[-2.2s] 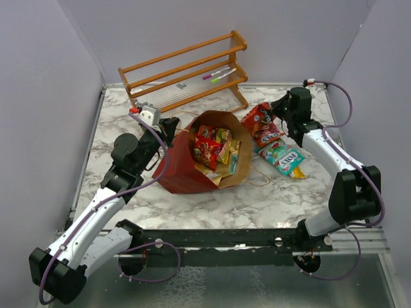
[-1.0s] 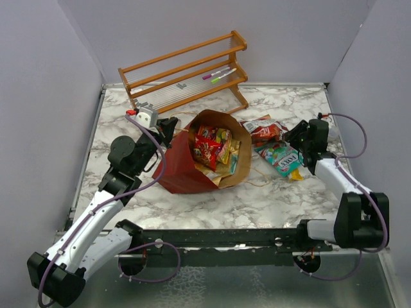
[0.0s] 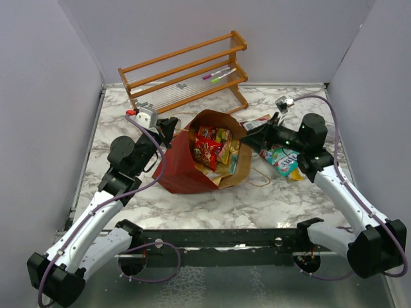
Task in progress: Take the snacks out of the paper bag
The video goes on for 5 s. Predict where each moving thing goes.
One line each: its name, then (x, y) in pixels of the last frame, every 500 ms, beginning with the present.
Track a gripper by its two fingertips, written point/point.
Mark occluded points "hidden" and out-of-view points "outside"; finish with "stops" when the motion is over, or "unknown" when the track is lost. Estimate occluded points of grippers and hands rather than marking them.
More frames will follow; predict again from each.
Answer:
red paper bag: (204, 154) (204, 154) (204, 154) (204, 153) (204, 153) (204, 153) (204, 153) (204, 153) (201, 152) (195, 150) (195, 152)
small red snack packet: (207, 151) (206, 151) (205, 151) (203, 148) (205, 140) (226, 119) (271, 120) (268, 162) (268, 182) (271, 182) (272, 182)
orange Fox's fruit candy bag: (214, 143) (214, 143) (213, 143) (212, 143) (212, 143) (212, 143) (212, 143) (212, 143) (209, 142) (203, 142) (202, 143)
large tan and teal snack pouch: (220, 162) (219, 162) (217, 162) (217, 162) (217, 162) (218, 162) (218, 161) (218, 161) (215, 159) (209, 157) (208, 159)
golden orange chip bag: hidden hidden hidden hidden (200, 160) (199, 158) (199, 157) (198, 157) (195, 156) (186, 156) (187, 156)
robot's left gripper: (176, 117)/(176, 117) (176, 117)/(176, 117) (176, 117)/(176, 117) (176, 117)/(176, 117) (176, 117)/(176, 117) (176, 117)/(176, 117) (175, 117)/(176, 117) (174, 117)/(175, 117) (171, 117)/(171, 117) (148, 110)/(148, 110) (164, 112)/(165, 112)
robot's right gripper: (240, 139)/(246, 133) (212, 145)/(222, 143) (204, 146)/(216, 147) (201, 141)/(205, 141) (203, 135)/(204, 135) (226, 115)/(227, 115) (282, 115)/(283, 115) (275, 171)/(276, 171) (262, 169)/(262, 169) (263, 166)/(264, 167) (258, 157)/(270, 162)

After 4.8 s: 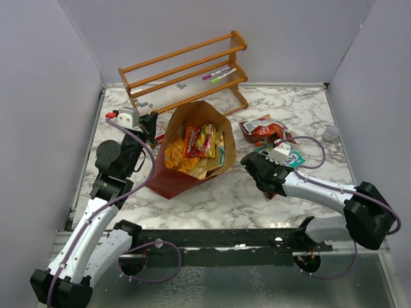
red paper bag: (191, 150) (196, 153) (198, 156) (198, 157) (199, 158) (199, 159) (197, 155) (195, 153) stops
orange Fox's fruit candy bag: (200, 141) (203, 144) (205, 145) (206, 146) (207, 146) (207, 146) (204, 142) (208, 133) (244, 114) (283, 125) (288, 147)
large tan and teal snack pouch: (205, 156) (209, 160) (211, 163) (212, 164) (213, 164) (213, 165) (210, 161) (209, 160) stops
golden orange chip bag: (182, 155) (190, 158) (195, 160) (196, 161) (198, 162) (199, 162) (195, 161) (193, 160) stops
robot's left gripper: (156, 111)/(156, 111) (172, 115)/(172, 115) (174, 119)/(174, 119) (172, 121)/(172, 121) (175, 124)/(176, 124) (176, 125)/(177, 125) (173, 124)/(173, 124) stops
robot's right gripper: (261, 166)/(267, 169) (253, 135)/(269, 137) (213, 146)/(226, 146) (213, 151)/(224, 152) (214, 151)/(225, 154) (208, 149)/(217, 153) (208, 148)/(209, 149) (208, 139)/(209, 139) (234, 131)/(235, 131) (300, 131)/(301, 133) (292, 167)/(293, 168)

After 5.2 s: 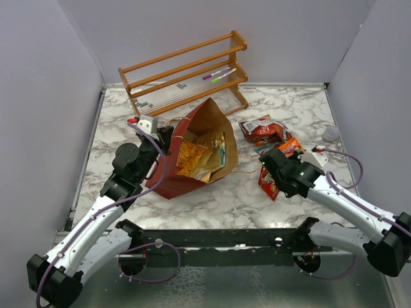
large tan and teal snack pouch: (207, 157) (207, 157) (211, 159) (211, 160) (211, 160) (211, 160) (211, 161) (210, 161) (206, 162) (204, 157) (206, 144)
robot's left gripper: (172, 126)/(172, 126) (173, 126)/(173, 126) (182, 128)/(182, 128) (182, 128)/(182, 128) (182, 128)/(183, 128) (182, 128)/(182, 128) (182, 128)/(182, 128) (181, 128)/(182, 128) (181, 128)/(181, 128) (177, 128)/(177, 128) (176, 127)/(176, 128)
robot's right gripper: (287, 161)/(288, 162) (284, 157)/(285, 158) (281, 158)/(287, 168) (269, 137)/(285, 141) (221, 143)/(232, 139) (221, 139)/(233, 138) (218, 143)/(230, 142) (212, 144)/(222, 143) (215, 142)/(217, 142) (209, 136)/(209, 135) (209, 114)/(210, 114)

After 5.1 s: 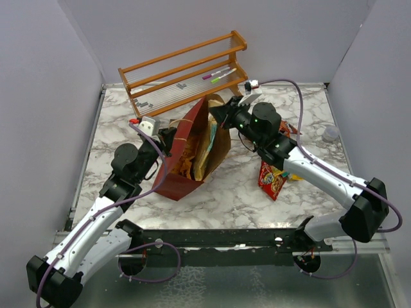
red paper bag: (193, 149) (197, 147) (198, 147) (199, 147) (199, 147) (199, 147) (200, 147) (201, 148) (205, 150) (205, 153) (202, 157)
large tan and teal snack pouch: (207, 140) (231, 111) (258, 80) (276, 63) (283, 67) (290, 73) (293, 102) (294, 105) stops
golden orange chip bag: (188, 157) (192, 156) (194, 155) (195, 155) (195, 155) (195, 155) (196, 155) (198, 155) (203, 158) (205, 159) (205, 162)
robot's left gripper: (176, 127)/(176, 128) (175, 127)/(176, 127) (175, 127)/(175, 127) (174, 127)/(175, 127) (174, 127)/(175, 127) (175, 127)/(175, 127) (176, 128)/(176, 128) (188, 136)/(189, 136) (206, 143)/(206, 143) (205, 132)/(205, 132) (204, 131)/(204, 131)
robot's right gripper: (210, 108)/(211, 108) (224, 75)/(224, 75) (261, 26)/(262, 26) (309, 18)/(310, 18) (321, 40)/(321, 40) (315, 53)/(316, 54) (319, 108)/(320, 109) (309, 107)/(317, 114) (245, 128)/(252, 126) (206, 170)/(214, 168) (200, 172)/(210, 172)

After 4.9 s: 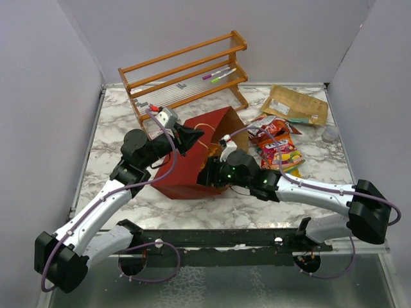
red paper bag: (202, 156) (203, 158) (202, 157) (202, 155) (201, 156) (198, 160) (197, 160) (195, 161) (192, 163) (188, 166) (178, 166)
golden orange chip bag: (205, 162) (205, 163) (205, 163) (203, 163) hidden hidden (225, 150) (256, 123) (286, 97) (304, 86) (301, 94)
robot's left gripper: (204, 130)/(204, 130) (206, 138)/(206, 139) (208, 140)/(208, 140) (209, 138)/(209, 138) (206, 141)/(206, 141) (201, 140)/(201, 141) (198, 139)/(198, 139) (193, 137)/(194, 137) (193, 138)/(193, 138) (195, 163)/(195, 164) (176, 150)/(176, 150)
robot's right gripper: (194, 178)/(203, 177) (215, 163)/(229, 167) (209, 156)/(222, 162) (196, 157)/(207, 164) (196, 155)/(197, 156) (200, 146)/(201, 146) (221, 144)/(221, 144) (256, 118)/(256, 118) (293, 77)/(293, 78) (307, 70)/(308, 70) (307, 79)/(307, 79)

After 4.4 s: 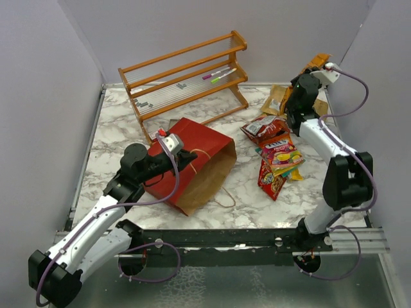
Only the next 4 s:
red paper bag: (190, 166) (180, 166) (170, 166) (162, 166) (189, 148) (197, 148) (203, 150) stops
red Doritos chip bag: (268, 129) (266, 130) (263, 131) stops
large tan and teal snack pouch: (295, 106) (292, 107) (289, 108) (287, 109) stops
golden orange chip bag: (304, 83) (301, 92) (299, 100) (296, 107) (295, 111) stops
robot's left gripper: (197, 154)/(197, 155) (179, 155)/(180, 156) (163, 143)/(163, 143) (162, 151)/(162, 151) (184, 120)/(184, 121) (183, 105)/(183, 105) (163, 131)/(171, 130) (135, 106)/(161, 106) (115, 81)/(147, 84)
robot's right gripper: (306, 69)/(306, 70) (305, 74)/(306, 74) (306, 95)/(306, 95) (301, 98)/(301, 98) (304, 103)/(307, 107) (312, 111)/(322, 121) (288, 94)/(306, 103) (259, 88)/(280, 81) (312, 90)/(344, 79)

